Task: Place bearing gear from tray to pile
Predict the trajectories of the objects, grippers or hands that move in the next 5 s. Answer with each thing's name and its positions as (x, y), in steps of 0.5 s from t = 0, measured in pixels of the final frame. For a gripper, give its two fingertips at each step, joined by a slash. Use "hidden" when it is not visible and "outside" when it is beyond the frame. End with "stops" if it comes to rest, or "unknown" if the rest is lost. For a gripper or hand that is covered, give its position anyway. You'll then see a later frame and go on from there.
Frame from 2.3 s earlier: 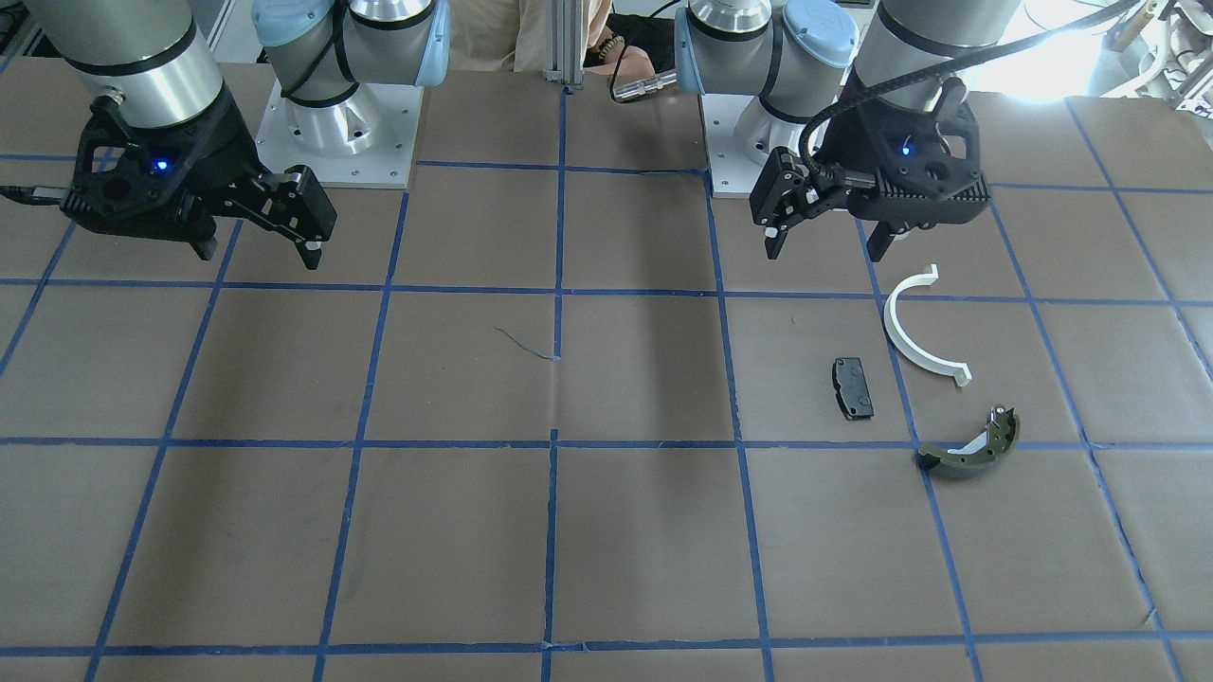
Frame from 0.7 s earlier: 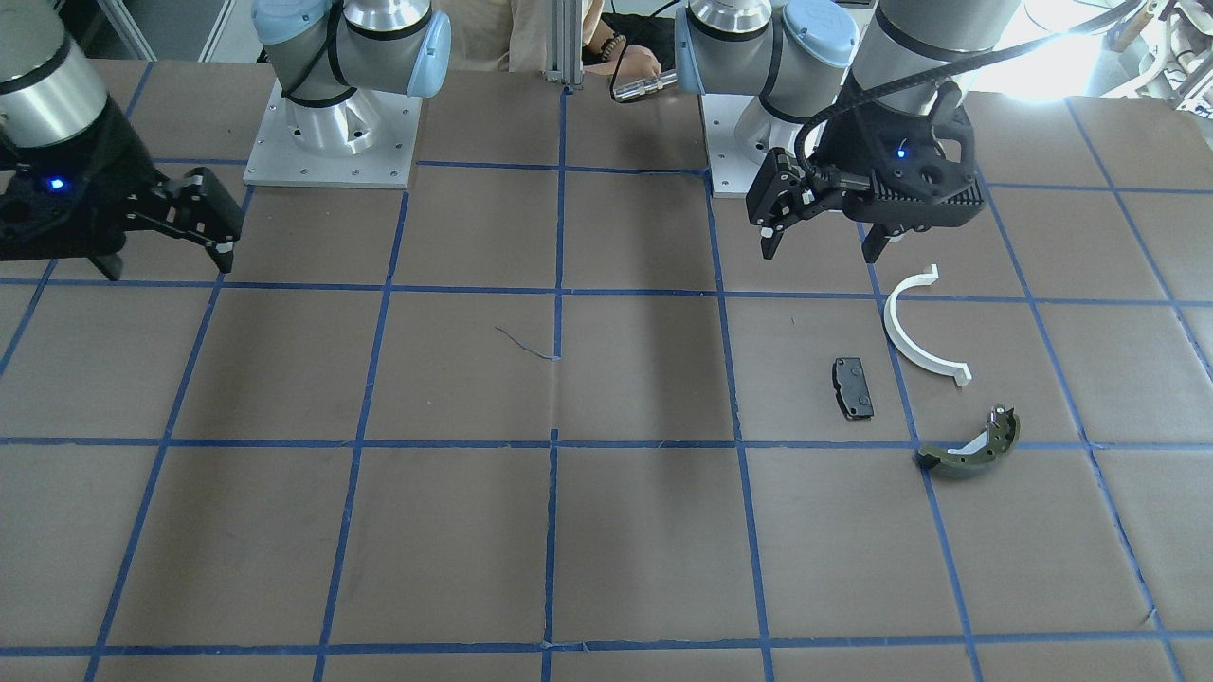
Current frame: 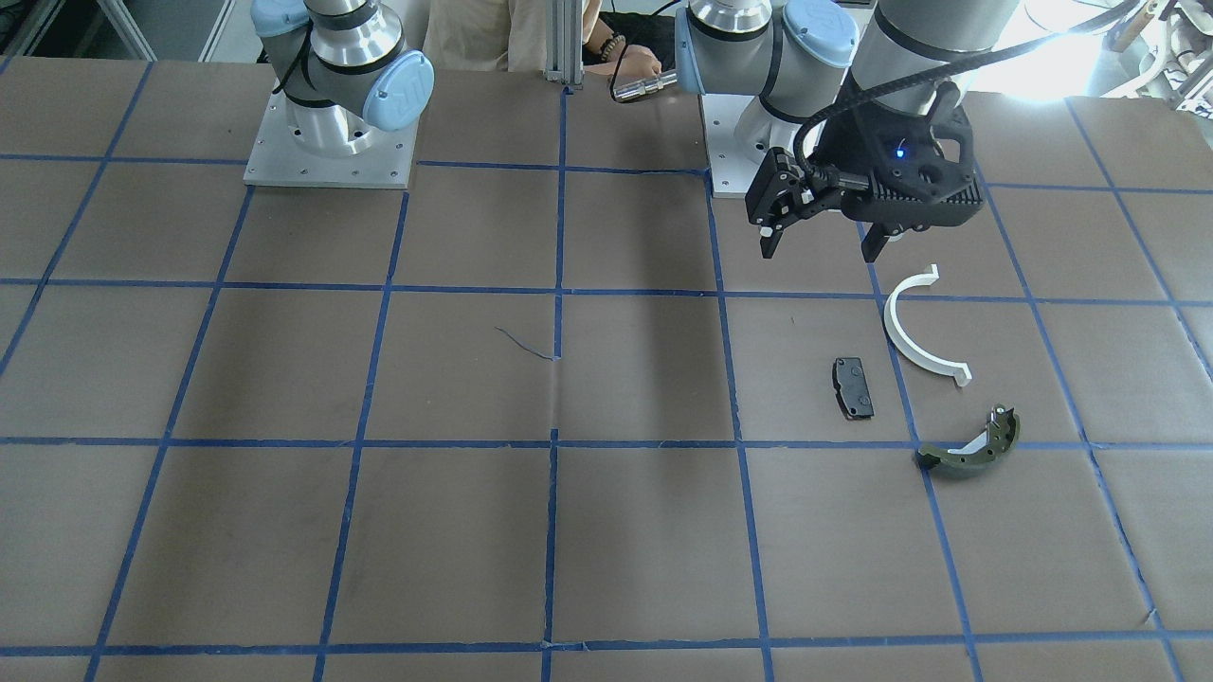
robot's right gripper: outside outside outside outside outside outside outside outside outside (1, 452)/outside (230, 428)/(209, 426)

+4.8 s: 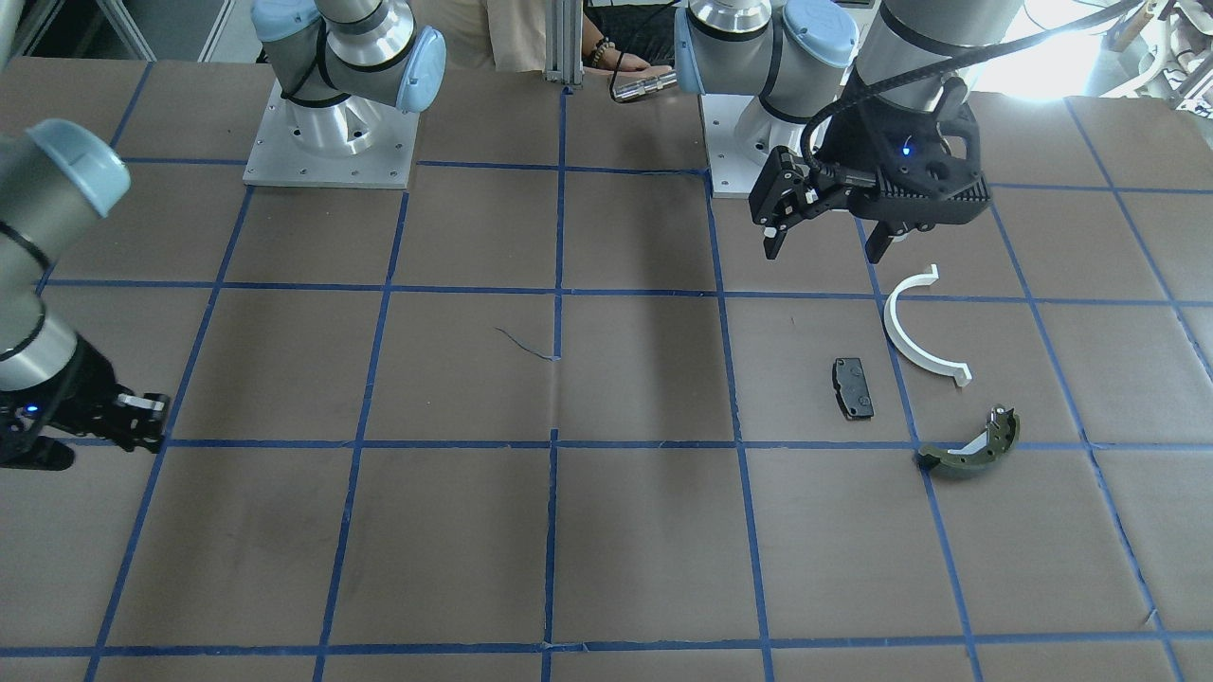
robot's left gripper: (863, 257)/(771, 253) (866, 257)/(773, 254) (866, 257)/(773, 254) (867, 256)/(774, 253) (866, 256)/(774, 253) (865, 256)/(772, 253) (840, 277)/(751, 274) (718, 341)/(639, 335) (648, 387)/(578, 381) (609, 389)/(543, 381) (605, 398)/(542, 389)
robot's right gripper: (146, 441)/(125, 440) (381, 413)/(363, 410) (549, 395)/(532, 391) (590, 383)/(574, 380) (576, 401)/(532, 395) (481, 425)/(408, 425) (339, 400)/(260, 403) (179, 364)/(94, 367) (39, 318)/outside outside outside

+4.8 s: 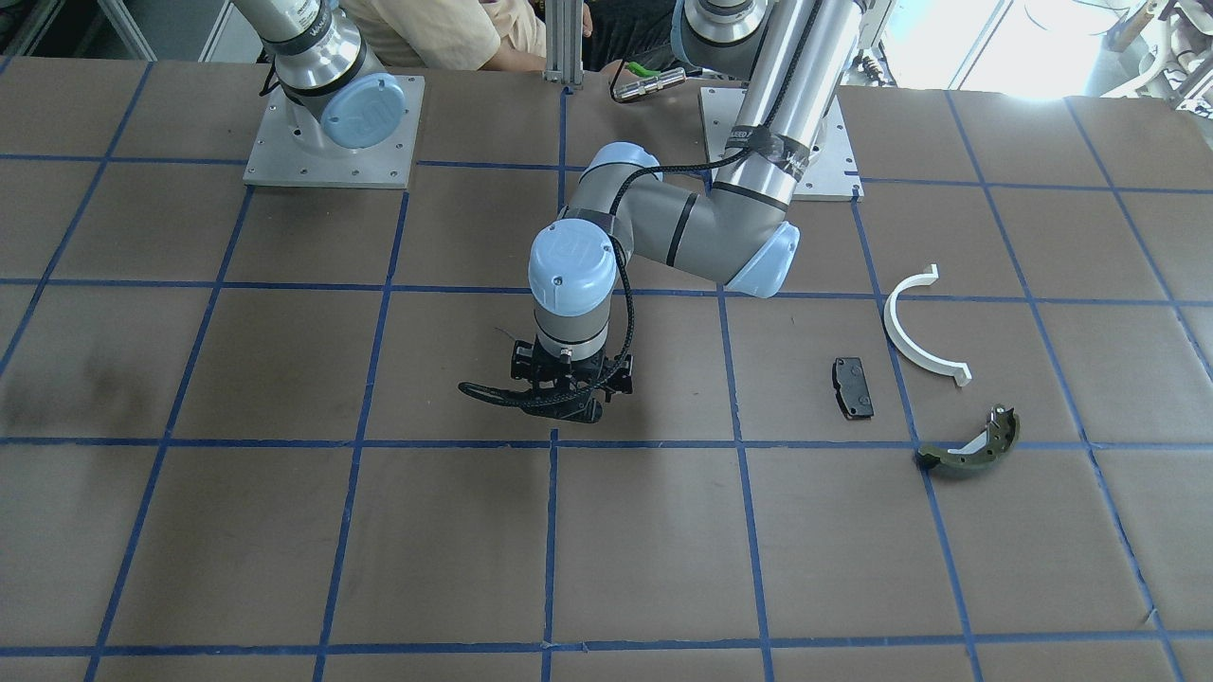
robot's left gripper: (605, 395)/(541, 387) (603, 400)/(544, 392) (600, 400)/(550, 393) (591, 401)/(556, 396) (581, 407)/(564, 405) (662, 429)/(643, 428) (804, 428)/(785, 428) (901, 409)/(884, 409) (918, 408)/(902, 408) (914, 412)/(898, 412) (923, 414)/(881, 414)

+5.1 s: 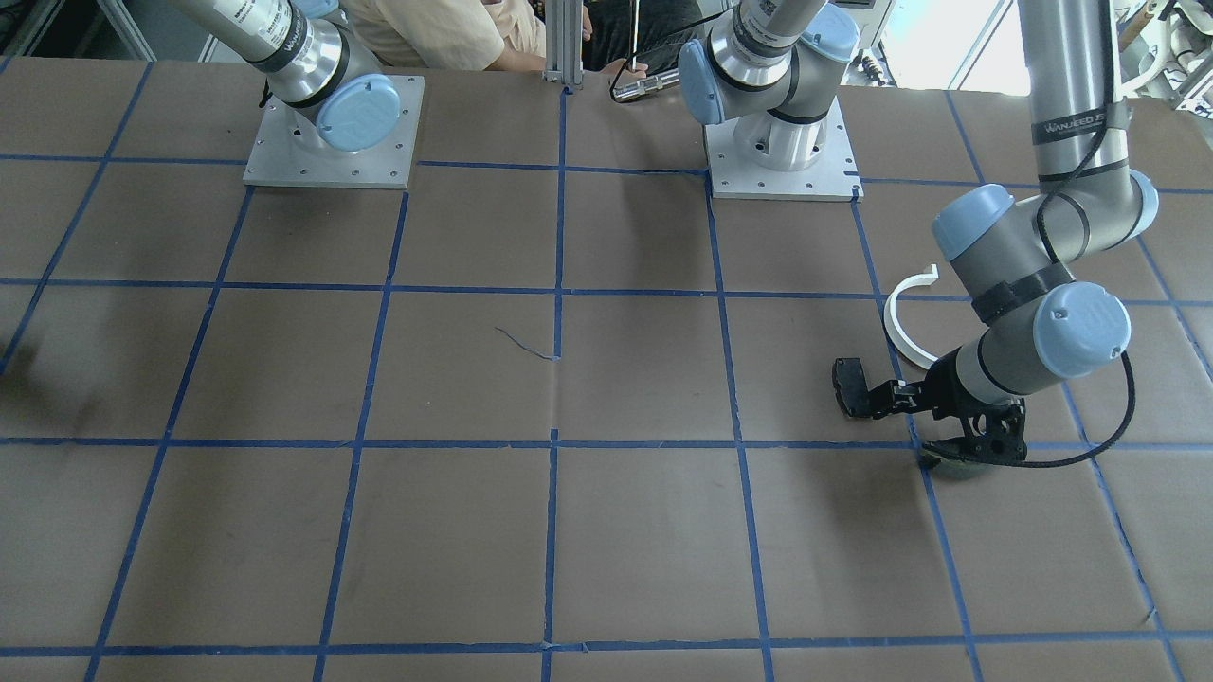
robot's left gripper: (928, 413)/(877, 413) (927, 411)/(859, 408) (881, 349)/(799, 348) (854, 243)/(762, 238) (836, 223)/(743, 215) (835, 223)/(743, 215) (837, 223)/(745, 215) (838, 226)/(746, 218) (832, 253)/(740, 247) (776, 316)/(690, 315) (676, 346)/(601, 340)
robot's right gripper: outside outside outside (136, 393)/(115, 404) (340, 373)/(320, 379) (514, 344)/(496, 347) (605, 358)/(589, 360) (616, 367)/(599, 370) (617, 370)/(562, 377) (530, 352)/(458, 367) (417, 322)/(335, 339)

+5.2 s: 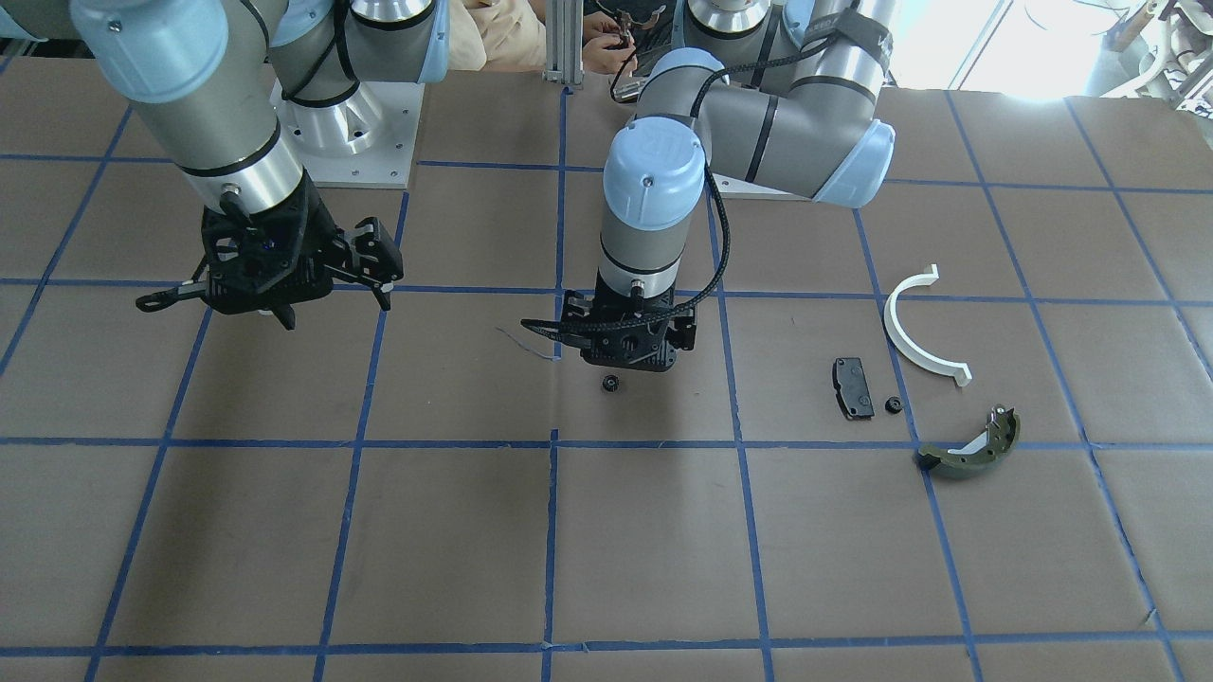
robot's left gripper: (658, 358)/(587, 350) (653, 369)/(589, 362) (647, 383)/(585, 375) (638, 393)/(588, 386) (621, 394)/(599, 392) (619, 394)/(604, 392) (658, 405)/(642, 404) (781, 408)/(764, 407) (878, 385)/(862, 386) (908, 370)/(893, 371) (900, 373)/(885, 374)
robot's right gripper: (385, 300)/(298, 317) (367, 245)/(274, 260) (343, 225)/(248, 234) (338, 223)/(244, 222) (343, 221)/(251, 220) (343, 223)/(251, 222) (341, 223)/(249, 222) stops

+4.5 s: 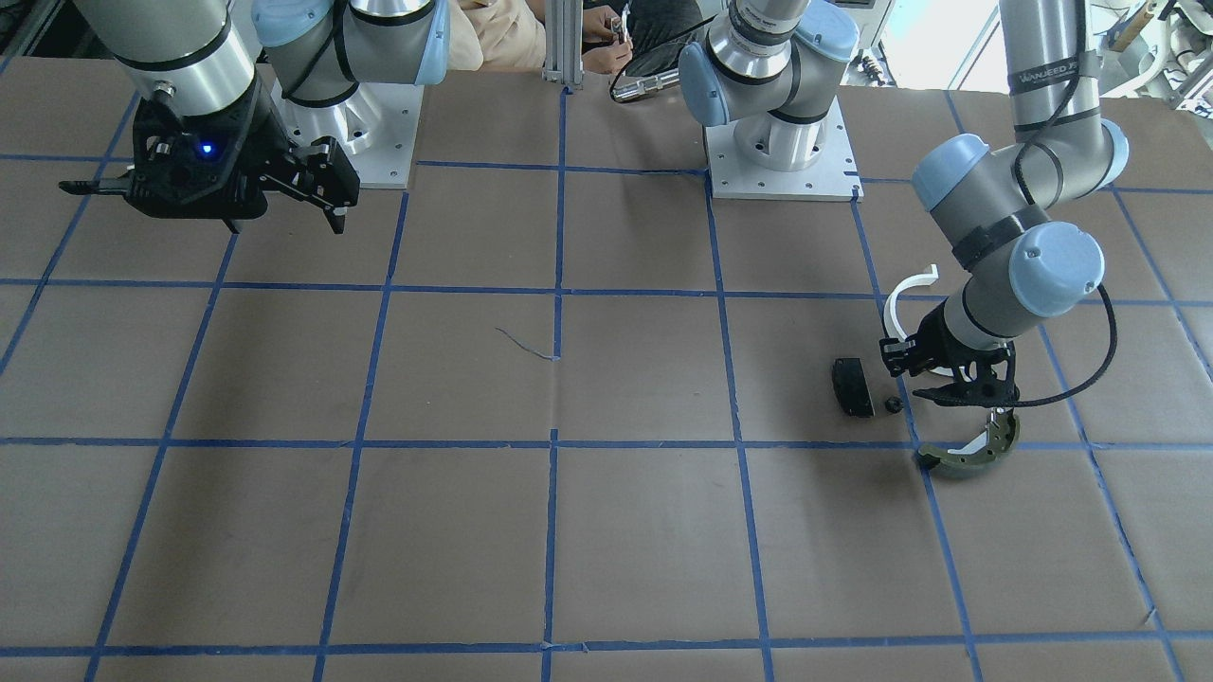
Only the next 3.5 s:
robot's left gripper: (907, 370)/(892, 371) (899, 374)/(885, 374) (901, 373)/(877, 374) (925, 365)/(863, 365) (925, 296)/(846, 294) (903, 221)/(811, 217) (837, 237)/(744, 230) (855, 250)/(761, 241)

